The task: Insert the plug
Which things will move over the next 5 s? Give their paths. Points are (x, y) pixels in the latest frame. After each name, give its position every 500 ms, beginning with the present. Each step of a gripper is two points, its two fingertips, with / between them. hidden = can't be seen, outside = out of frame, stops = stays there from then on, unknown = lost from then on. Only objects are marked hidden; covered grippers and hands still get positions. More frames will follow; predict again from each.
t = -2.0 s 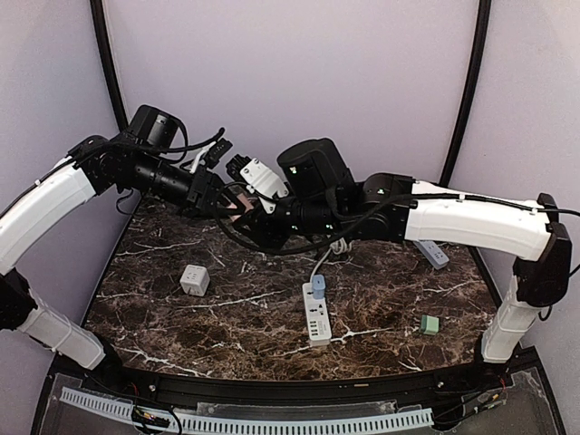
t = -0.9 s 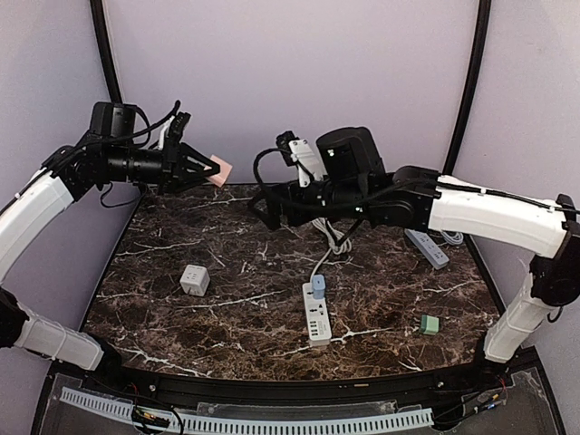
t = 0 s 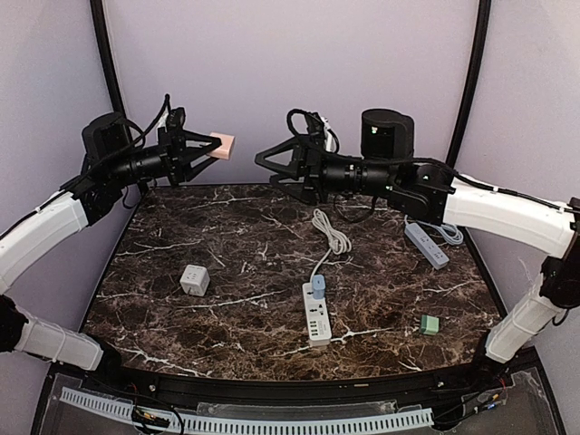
pink plug adapter: (221, 146) (223, 150) (226, 154) (226, 162) (226, 163) (228, 164) (228, 163) (229, 165) (238, 167) (265, 167) (289, 177)
robot's left gripper: (220, 152)/(219, 144) (222, 157)/(220, 148) (225, 159)/(223, 150) (227, 169)/(224, 160) (227, 170)/(225, 161) (230, 172)/(228, 163) (231, 170)/(228, 160) (235, 183)/(228, 156) (226, 188)/(218, 155) (214, 192)/(214, 162) (198, 197)/(206, 173)
robot's right gripper: (256, 160)/(269, 181) (245, 168)/(256, 187) (231, 162)/(240, 178) (227, 159)/(235, 174) (229, 162)/(237, 177) (232, 160)/(238, 173) (233, 160)/(237, 169) (233, 161)/(238, 170) (242, 162)/(247, 170) (268, 160)/(273, 168) (293, 173)/(299, 181)

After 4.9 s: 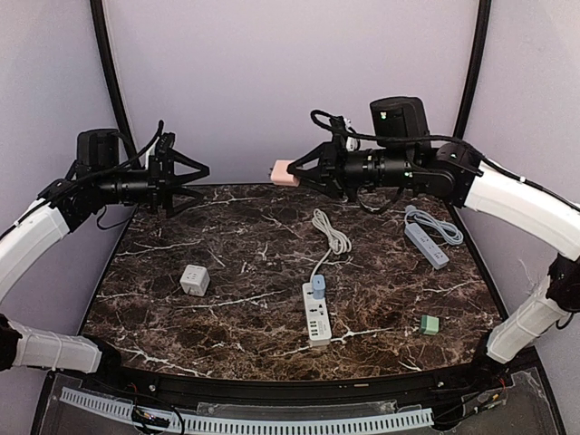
pink plug adapter: (285, 173) (303, 195) (304, 220) (306, 247) (314, 272) (320, 294) (324, 308) (325, 310) (324, 309) (326, 305) (326, 304)
robot's left gripper: (202, 196)/(207, 171) (182, 205)/(198, 188) (164, 210)/(185, 198) (161, 216)/(184, 206) (159, 217)/(183, 207) (158, 218)/(183, 208) (156, 220)/(181, 210) stops
robot's right gripper: (290, 169)/(296, 177) (305, 191)/(313, 196) (304, 217)/(313, 221) (305, 243)/(316, 245) (313, 269)/(324, 270) (320, 295)/(331, 294) (319, 304)/(329, 302) (321, 306)/(331, 304) (320, 305)/(331, 303) (321, 299)/(331, 297) (323, 300)/(333, 297)

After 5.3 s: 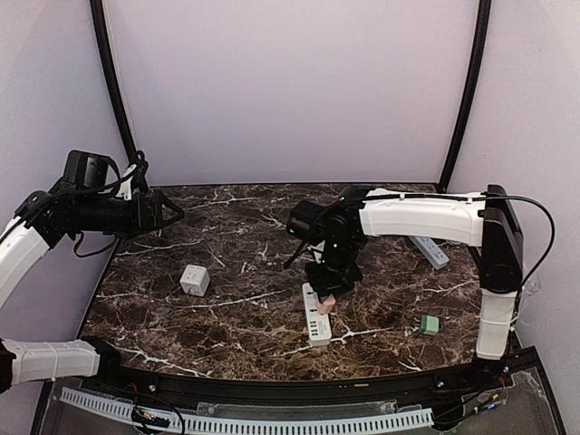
robot's left gripper: (157, 223)/(183, 214) (158, 226)/(184, 217) (158, 228)/(184, 219) (157, 228)/(184, 219) (157, 228)/(184, 219) (156, 228)/(183, 219) (156, 227)/(182, 218) (155, 227)/(182, 218) (156, 223)/(182, 214) (150, 220)/(178, 211) (141, 221)/(169, 208)
robot's right gripper: (322, 300)/(332, 297) (322, 300)/(332, 298) (321, 300)/(331, 297) (319, 302)/(329, 299) (319, 304)/(329, 302) (318, 305)/(329, 303) (317, 305)/(328, 303) (314, 307)/(334, 303) (306, 296)/(344, 289) (350, 258)/(385, 256) (385, 224)/(413, 225)

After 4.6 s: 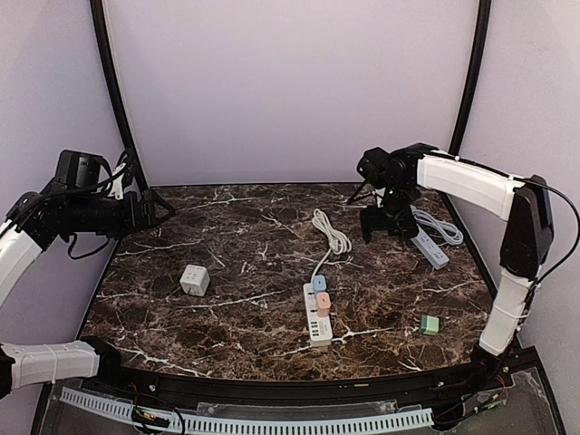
blue-grey power strip: (426, 246) (426, 246) (426, 246) (426, 246) (429, 247) (431, 249) (427, 252) (403, 263) (385, 280) (376, 296) (376, 296)
robot's left gripper: (146, 222)/(174, 211) (140, 226)/(168, 210) (155, 230)/(181, 209) (167, 215)/(193, 192) (173, 198)/(199, 177) (173, 198)/(200, 180) (172, 201)/(199, 183) (157, 215)/(185, 199) (145, 245)/(178, 234) (156, 266)/(189, 262) (171, 278)/(200, 278)
robot's right gripper: (367, 241)/(399, 240) (393, 215)/(420, 218) (406, 217)/(432, 220) (410, 213)/(436, 216) (406, 221)/(430, 224) (408, 238)/(430, 240) (412, 248)/(431, 248) (398, 253)/(412, 253) (372, 280)/(387, 280) (357, 292)/(387, 293) (358, 262)/(395, 262)

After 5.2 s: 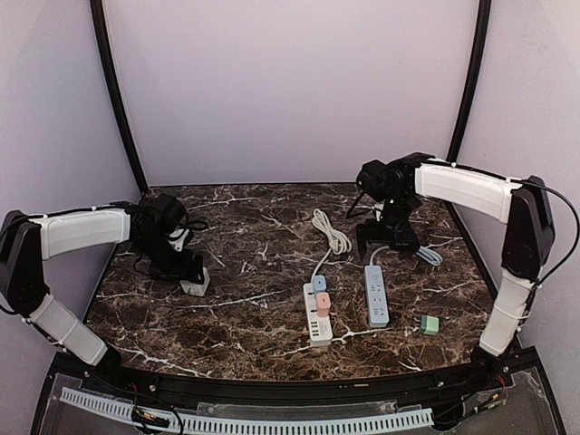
white cube socket adapter: (195, 280) (195, 280) (195, 280) (195, 280) (195, 280) (199, 280) (202, 279) (206, 278) (224, 260) (238, 236) (256, 233)
robot's left gripper: (175, 280)/(203, 281) (181, 283)/(206, 287) (175, 288)/(201, 295) (180, 283)/(204, 288) (184, 281)/(210, 285) (193, 280)/(217, 285) (188, 277)/(212, 283) (194, 281)/(208, 284) (212, 265)/(226, 267) (231, 249)/(239, 249) (247, 236)/(253, 243)
robot's right gripper: (362, 258)/(399, 258) (368, 260)/(406, 260) (373, 263)/(410, 263) (375, 264)/(413, 265) (377, 266)/(415, 267) (377, 266)/(414, 267) (376, 269)/(414, 270) (375, 268)/(413, 270) (371, 249)/(409, 256) (349, 209)/(378, 236) (330, 209)/(356, 246)

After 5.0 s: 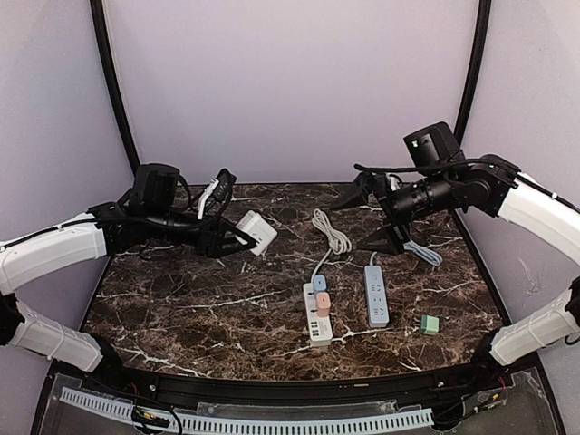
white cube socket adapter: (256, 233) (265, 241) (266, 240) (270, 245) (282, 252) (288, 261) (296, 266) (298, 266) (306, 257) (323, 239) (353, 237)
robot's left gripper: (247, 236)/(253, 243) (257, 244)/(263, 255) (257, 240)/(263, 252) (260, 245)/(266, 257) (276, 250)/(278, 265) (281, 256)/(282, 271) (289, 261)/(289, 278) (290, 261)/(291, 278) (280, 244)/(286, 278) (250, 225)/(263, 261) (237, 219)/(258, 252)
robot's right gripper: (330, 209)/(356, 246) (300, 220)/(330, 256) (292, 217)/(323, 254) (280, 213)/(313, 251) (277, 232)/(313, 265) (278, 244)/(309, 272) (280, 256)/(303, 277) (283, 258)/(305, 278) (287, 255)/(309, 274) (307, 235)/(330, 252) (349, 237)/(375, 248)

